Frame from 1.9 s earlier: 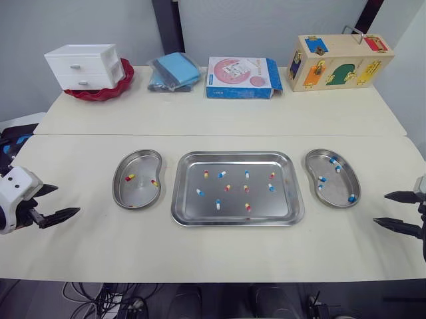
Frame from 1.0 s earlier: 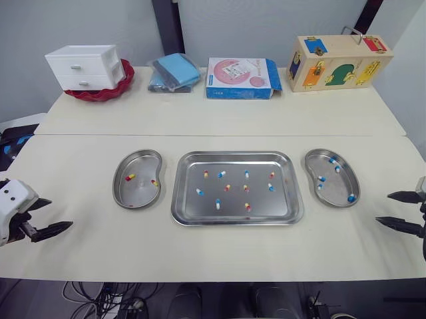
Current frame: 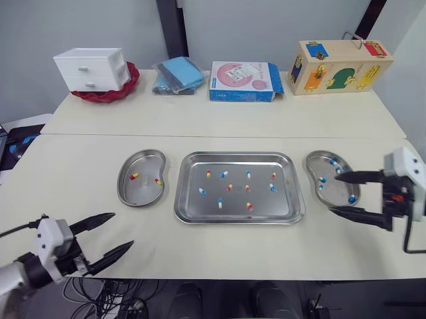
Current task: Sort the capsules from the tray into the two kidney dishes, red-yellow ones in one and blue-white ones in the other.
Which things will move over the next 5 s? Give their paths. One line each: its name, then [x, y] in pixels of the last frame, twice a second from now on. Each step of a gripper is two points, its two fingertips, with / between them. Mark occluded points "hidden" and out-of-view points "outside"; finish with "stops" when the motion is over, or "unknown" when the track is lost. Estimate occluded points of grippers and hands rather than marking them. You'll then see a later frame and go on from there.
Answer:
blue-white capsule: [202, 191] [203, 191] [202, 191] [202, 191] hidden [218, 173] [330, 173] [339, 177] hidden [328, 196] [332, 194]
left gripper: [115, 213]/[134, 241] [142, 214]/[168, 240] [142, 213]/[169, 236] [142, 212]/[170, 234] [142, 216]/[169, 240] [156, 217]/[178, 249] [180, 217]/[196, 259] [187, 213]/[204, 256] [186, 210]/[204, 251] [186, 209]/[204, 249] [156, 197]/[176, 226]
right gripper: [334, 177]/[328, 209] [236, 159]/[224, 187] [215, 174]/[207, 195] [198, 187]/[195, 200] [201, 187]/[201, 192] [218, 171]/[219, 175] [329, 172]/[329, 175] [340, 177]/[338, 180] [341, 178]/[338, 181] [349, 173]/[331, 186] [352, 184]/[339, 209]

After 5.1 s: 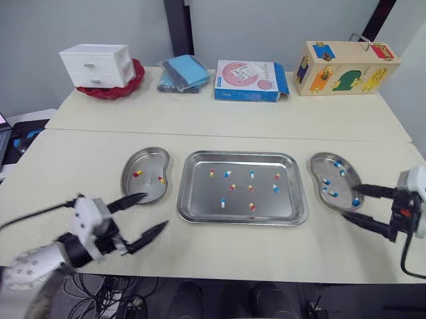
red-yellow capsule: [212, 173] [210, 173] [210, 173] [211, 173] [211, 173] [210, 174] [209, 175] [207, 177] [188, 177] [165, 177] [141, 177]
left gripper: [148, 194]/[168, 221] [89, 206]/[111, 229] [102, 188]/[119, 213] [151, 169]/[161, 196] [191, 162]/[196, 187] [206, 162]/[210, 182] [207, 167]/[210, 181] [207, 172]/[209, 179] [187, 172]/[193, 180] [162, 170]/[173, 183] [137, 168]/[152, 185]
right gripper: [352, 187]/[341, 214] [354, 213]/[348, 242] [336, 223]/[329, 255] [319, 222]/[307, 255] [310, 219]/[295, 251] [307, 218]/[290, 250] [308, 218]/[291, 250] [308, 217]/[291, 250] [304, 218]/[289, 253] [298, 219]/[287, 256] [292, 219]/[284, 259]

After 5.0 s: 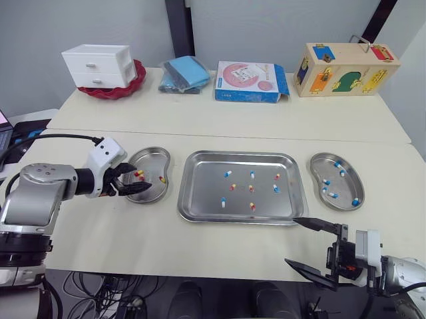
red-yellow capsule: [141, 177] [136, 178] [135, 178] [136, 178] [131, 179] stops
left gripper: [137, 168]/[152, 185] [131, 168]/[148, 187] [94, 182]/[113, 202] [66, 212]/[86, 233] [108, 213]/[122, 239] [156, 220]/[175, 254] [152, 215]/[176, 245] [152, 213]/[177, 243] [151, 215]/[176, 244] [156, 217]/[180, 249] [170, 220]/[191, 257]
right gripper: [292, 219]/[284, 259] [300, 220]/[292, 258] [337, 220]/[329, 251] [366, 216]/[356, 241] [330, 207]/[324, 236] [247, 181]/[235, 207] [220, 193]/[214, 206] [217, 197]/[216, 208] [216, 199]/[216, 206] [234, 199]/[235, 203] [283, 193]/[283, 197]

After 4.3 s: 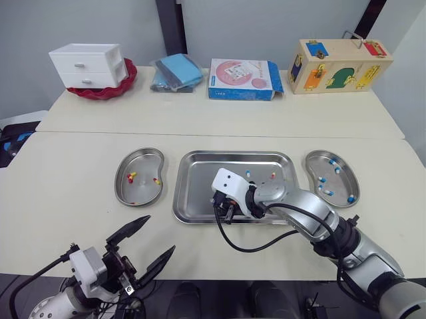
blue-white capsule: hidden hidden hidden [349, 183] hidden hidden [349, 202] stops
left gripper: [150, 215]/[176, 245] [165, 219]/[187, 254] [179, 222]/[198, 262] [190, 224]/[206, 269] [188, 221]/[205, 264] [187, 220]/[204, 261] [167, 215]/[185, 248] [86, 211]/[108, 234] [68, 206]/[91, 226] [111, 198]/[130, 219] [163, 191]/[178, 211]
right gripper: [215, 201]/[216, 205] [263, 195]/[263, 199] [312, 190]/[311, 194] [350, 185]/[349, 187] [359, 180]/[339, 193] [361, 178]/[338, 194] [356, 186]/[339, 205] [352, 212]/[345, 242] [350, 220]/[346, 252] [339, 221]/[331, 253] [326, 222]/[313, 253]

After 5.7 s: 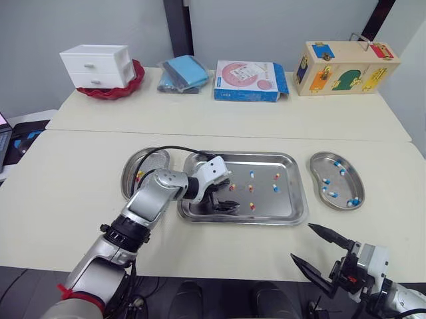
red-yellow capsule: [232, 187] [232, 187] [234, 191] [206, 185] [148, 176] [154, 188] [158, 192] [160, 191] [161, 189] [159, 191] [156, 192]
left gripper: [230, 181]/[240, 205] [232, 183]/[238, 198] [234, 189]/[235, 193] [204, 184]/[206, 188] [148, 174]/[148, 177] [141, 173]/[154, 181] [124, 173]/[144, 186] [99, 174]/[122, 190] [74, 175]/[100, 195] [59, 191]/[83, 212] [117, 211]/[135, 239]
right gripper: [308, 224]/[290, 253] [309, 225]/[290, 253] [310, 225]/[290, 253] [306, 223]/[290, 257] [294, 223]/[286, 263] [295, 222]/[287, 261] [310, 220]/[301, 257] [333, 218]/[324, 251] [357, 217]/[347, 246] [383, 211]/[371, 235] [333, 175]/[325, 205]

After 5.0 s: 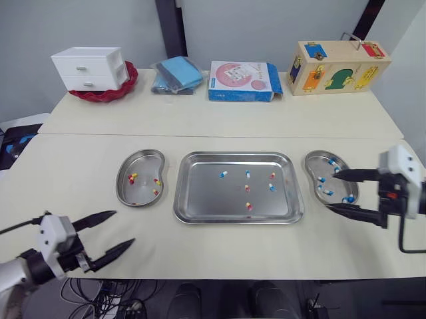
blue-white capsule: [223, 174] [225, 173] [223, 174] [222, 174] [195, 174] [191, 177] [190, 177] stops
left gripper: [117, 211]/[135, 239] [148, 211]/[171, 239] [147, 211]/[174, 233] [146, 209]/[174, 231] [148, 213]/[176, 235] [148, 211]/[175, 233] [146, 209]/[174, 231] stops
right gripper: [333, 175]/[325, 205] [248, 170]/[241, 197] [225, 165]/[214, 182] [223, 171]/[218, 180] [222, 174]/[220, 178] [201, 169]/[194, 182] [192, 172]/[185, 187] [190, 171]/[183, 190] [190, 172]/[183, 189] [189, 174]/[184, 186] [188, 175]/[185, 183]

